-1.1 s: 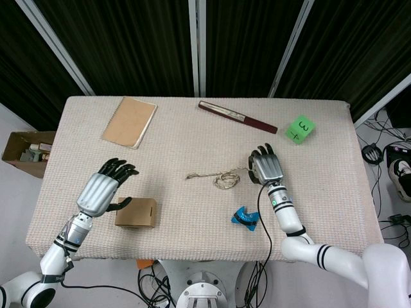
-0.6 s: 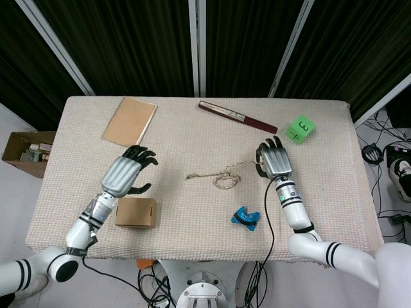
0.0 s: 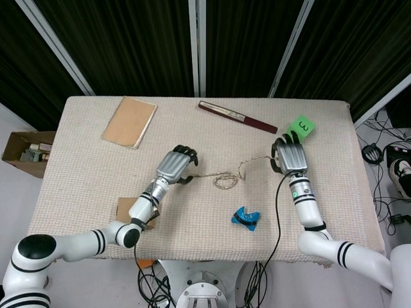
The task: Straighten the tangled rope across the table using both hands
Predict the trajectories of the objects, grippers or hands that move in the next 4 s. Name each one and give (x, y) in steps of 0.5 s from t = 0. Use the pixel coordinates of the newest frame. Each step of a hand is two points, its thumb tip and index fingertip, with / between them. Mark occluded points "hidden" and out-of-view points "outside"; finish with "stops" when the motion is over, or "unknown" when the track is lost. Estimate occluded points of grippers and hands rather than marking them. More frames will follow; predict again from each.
beige braided rope: (228, 175) (229, 175) (229, 175) (228, 173) (208, 157) (201, 165) (204, 171) stops
left robot hand: (192, 178)/(196, 164) (197, 177)/(200, 169) (198, 175)/(199, 171) (191, 172)/(193, 167) (126, 160)/(126, 156) (98, 162)/(98, 158) (97, 167)/(97, 163) (101, 167)/(102, 158) (77, 167)/(74, 148)
right robot hand: (272, 160)/(273, 157) (275, 162)/(275, 158) (278, 162)/(278, 159) (280, 162)/(281, 158) (297, 160)/(299, 157) (305, 167)/(306, 164) (310, 175)/(311, 171) (307, 178)/(308, 164) (328, 176)/(331, 156)

